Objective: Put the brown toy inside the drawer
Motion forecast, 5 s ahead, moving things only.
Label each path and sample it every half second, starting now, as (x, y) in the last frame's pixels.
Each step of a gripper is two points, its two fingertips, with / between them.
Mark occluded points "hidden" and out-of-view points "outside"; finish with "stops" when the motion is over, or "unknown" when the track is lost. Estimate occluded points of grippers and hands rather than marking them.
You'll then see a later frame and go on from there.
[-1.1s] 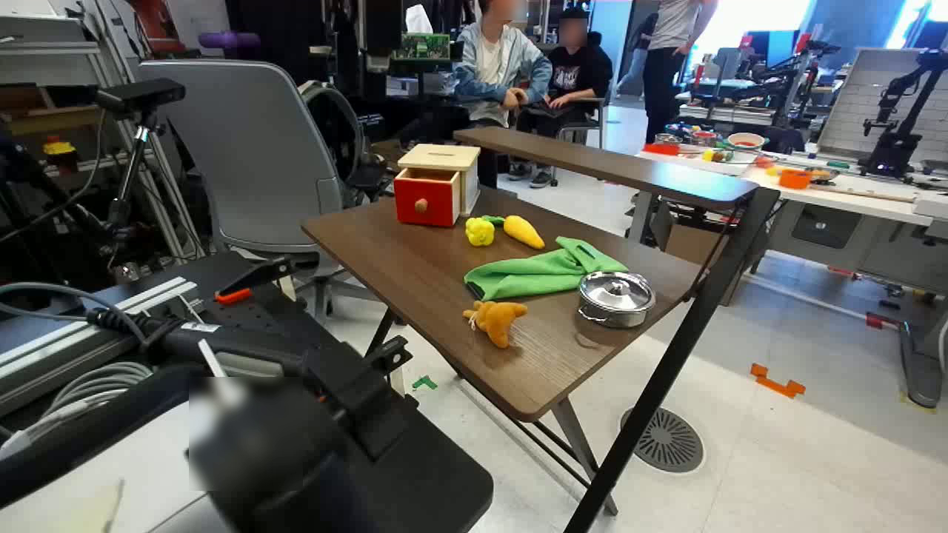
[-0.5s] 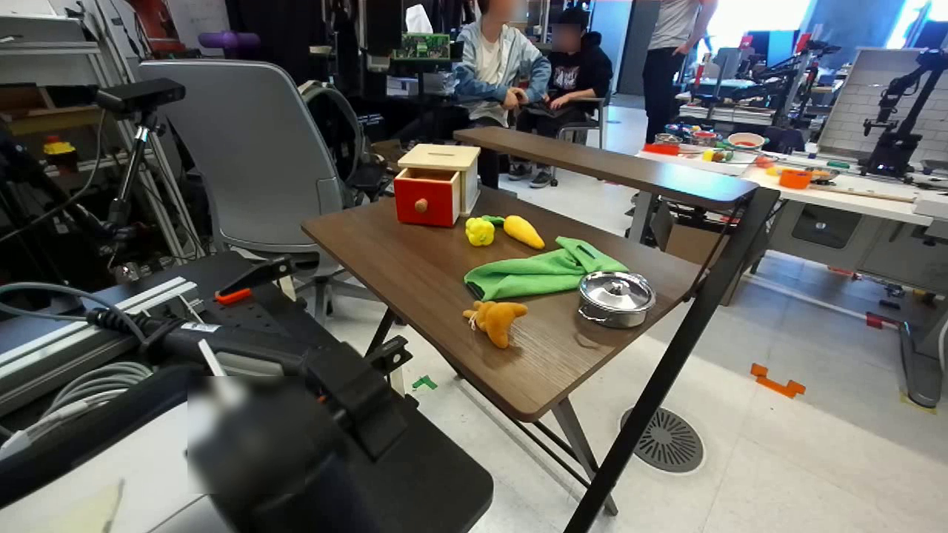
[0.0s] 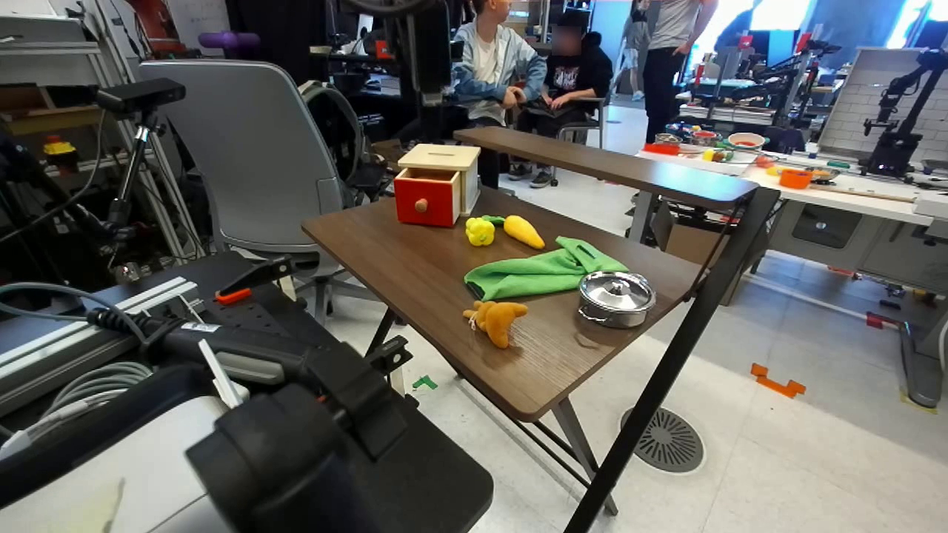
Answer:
brown plush toy: (496, 321) (496, 321) (496, 321) (496, 321) (496, 322) (495, 323) (500, 316) (501, 264) (492, 215) (477, 192) (461, 170)
gripper: (430, 127)/(411, 102) (452, 226)/(447, 191) (442, 277)/(444, 236) (459, 327)/(464, 281) (493, 353)/(496, 303) (504, 351)/(505, 321) (507, 341)/(507, 333) (516, 287)/(516, 281) (506, 196)/(504, 192) (489, 166)/(487, 162) (466, 171)/(463, 168)

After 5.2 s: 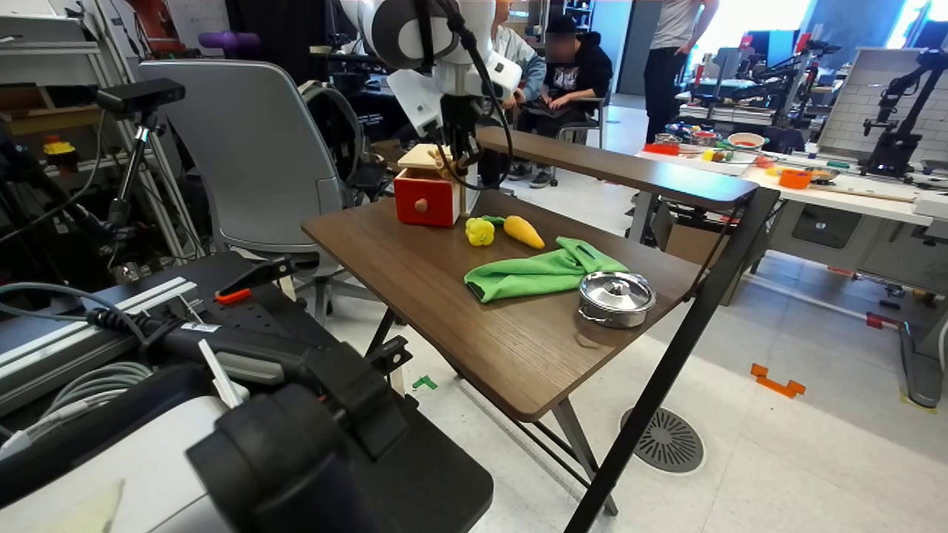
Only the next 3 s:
brown plush toy: (455, 161) (455, 161) (454, 161) (447, 162) (440, 165) (435, 173) (431, 179)
gripper: (462, 175)/(459, 171) (464, 173)/(461, 169) (463, 171)/(460, 167) (462, 171)/(459, 167) (449, 171)/(442, 162) (445, 179)/(426, 155) (454, 161)/(435, 134)

